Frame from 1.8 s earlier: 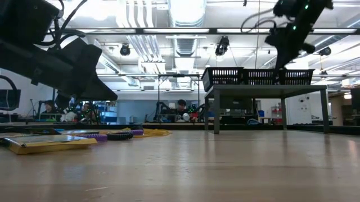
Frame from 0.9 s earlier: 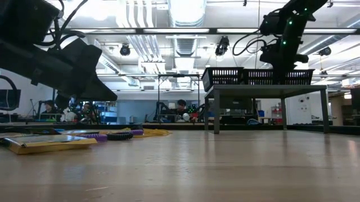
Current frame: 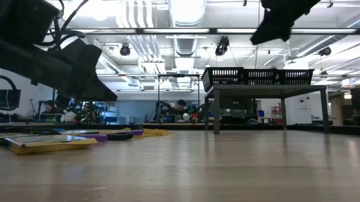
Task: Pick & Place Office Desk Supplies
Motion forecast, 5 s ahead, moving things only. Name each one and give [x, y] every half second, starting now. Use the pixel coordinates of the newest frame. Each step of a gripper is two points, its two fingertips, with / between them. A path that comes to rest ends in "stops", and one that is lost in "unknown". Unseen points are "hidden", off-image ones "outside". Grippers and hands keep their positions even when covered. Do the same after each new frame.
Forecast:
yellow Crayola crayon box: [63, 134] [63, 134] [63, 134] [63, 134] [63, 134] [66, 131] [103, 110] [122, 100] [145, 88] [197, 44] [223, 16]
black spiral wrist coil: [119, 136] [119, 136] [119, 136] [119, 136] [119, 136] [119, 136] [129, 137] [144, 138] [153, 138] [156, 138] [156, 138]
purple spiral wrist coil: [91, 137] [91, 137] [91, 137] [91, 137] [91, 137] [91, 137] [97, 138] stops
robot's left gripper: [116, 99]/[116, 99] [107, 114]/[107, 114] [53, 111]/[49, 113] [48, 132]/[37, 139] [56, 129]/[46, 136] [60, 129]/[59, 130] [101, 86]/[101, 86] [118, 76]/[118, 75] [142, 52]/[140, 50] [160, 38]/[158, 30] [185, 28]/[188, 19]
robot's right gripper: [250, 40]/[251, 44] [245, 44]/[239, 49] [241, 85]/[235, 86] [240, 80]/[235, 81] [239, 79]/[234, 81] [233, 80]/[228, 80] [176, 96]/[171, 90] [134, 105]/[134, 99] [145, 99]/[145, 99] [203, 47]/[202, 48] [219, 18]/[218, 20]

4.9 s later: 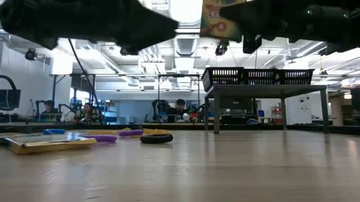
yellow Crayola crayon box: [222, 13] [228, 25] [231, 30] [231, 32] [233, 30] [237, 23] [241, 16] [243, 15] [244, 14] [245, 13] [248, 13]
robot's left gripper: [178, 34]/[180, 26] [204, 23]/[211, 6] [205, 26]/[213, 13] [226, 18]/[228, 13] [235, 12]/[236, 10] [233, 10]/[234, 8] [240, 11]/[241, 8] [243, 7]/[243, 4] [243, 8]/[244, 5] [243, 8]/[244, 5] [242, 11]/[244, 6]
robot's right gripper: [219, 15]/[218, 17] [225, 31]/[224, 33] [227, 31]/[226, 33] [226, 31]/[225, 33] [248, 61]/[242, 68] [255, 39]/[253, 47] [265, 23]/[264, 30] [254, 13]/[252, 21] [261, 14]/[258, 23] [253, 5]/[249, 14] [249, 18]/[248, 19]

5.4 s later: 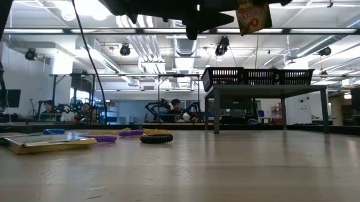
yellow Crayola crayon box: [252, 12] [250, 39] [249, 62] [248, 75] hidden hidden hidden hidden hidden hidden hidden
robot's left gripper: [234, 19]/[239, 6] [236, 13]/[241, 1] [236, 13]/[241, 2] [235, 16]/[240, 4] [235, 16]/[240, 4] [236, 15]/[241, 3] [236, 15]/[241, 3] [214, 18]/[218, 9] [156, 59]/[158, 52] [94, 120]/[98, 116] [40, 124]/[49, 126]
robot's right gripper: [253, 5]/[253, 6] [248, 37]/[248, 37] [246, 60]/[246, 61] [243, 71]/[244, 72] [245, 76]/[246, 76] [248, 77]/[254, 79] [248, 57]/[255, 59] outside/[236, 2] [223, 32]/[221, 37] [167, 80]/[171, 81] [161, 91]/[165, 92]

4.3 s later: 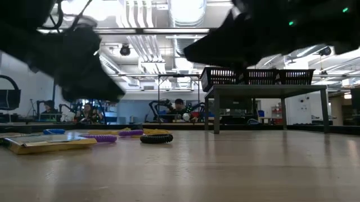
small black rectangular block: [24, 131] [24, 131] [24, 131] [24, 131] [106, 98] [170, 74] [199, 62] [201, 58] [203, 57] [208, 63] [214, 55]
robot's left gripper: [117, 102]/[122, 96] [54, 119]/[61, 121] [23, 125]/[33, 128] [21, 139]/[27, 139] [118, 108]/[118, 108] [181, 76]/[181, 76] [206, 62]/[206, 62] [207, 61]/[207, 61] [206, 63]/[206, 63] [203, 72]/[205, 67] [199, 92]/[203, 86]
robot's right gripper: [182, 56]/[184, 60] [162, 90]/[166, 90] [161, 92]/[164, 93] [161, 92]/[164, 93] [182, 100]/[184, 100] [206, 57]/[206, 66] [208, 55]/[208, 69] [208, 44]/[204, 60] [196, 42]/[195, 47] [198, 56]/[198, 56] [212, 51]/[212, 52]

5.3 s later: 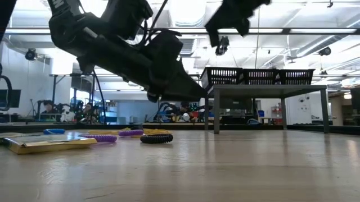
black spiral wrist coil: [156, 138] [156, 138] [156, 138] [156, 138] [156, 138] [156, 138] [158, 138] [161, 138] [164, 139] [198, 96] [231, 54]
robot's left gripper: [200, 100]/[207, 96] [199, 101]/[206, 97] [198, 103]/[204, 100] [198, 104]/[204, 101] [189, 104]/[194, 102] [142, 113]/[148, 113] [119, 102]/[124, 96] stops
robot's right gripper: [206, 30]/[206, 30] [211, 71]/[211, 71] [212, 79]/[214, 79] [212, 69]/[217, 69] [198, 49]/[202, 50] [184, 53]/[187, 57] [175, 87]/[178, 94] [147, 131]/[151, 131] [165, 141]/[165, 140] [171, 39]/[170, 41] [205, 13]/[205, 13]

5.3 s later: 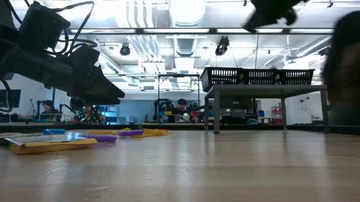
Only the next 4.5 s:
robot's left gripper: [120, 102]/[124, 96] [120, 102]/[124, 96] [120, 102]/[124, 96] [120, 102]/[124, 96] [120, 102]/[124, 96] [120, 102]/[124, 95] [122, 97]/[126, 90] [123, 96]/[127, 89] [126, 90]/[128, 82] [84, 116]/[88, 114]
robot's right gripper: [245, 30]/[246, 30] [277, 52]/[278, 53] [275, 75]/[276, 75] [278, 87]/[279, 87] [275, 86]/[281, 85] [247, 39]/[250, 41] [228, 1]/[228, 6] [230, 49]/[229, 52] [228, 67]/[227, 69] [234, 72]/[233, 74]

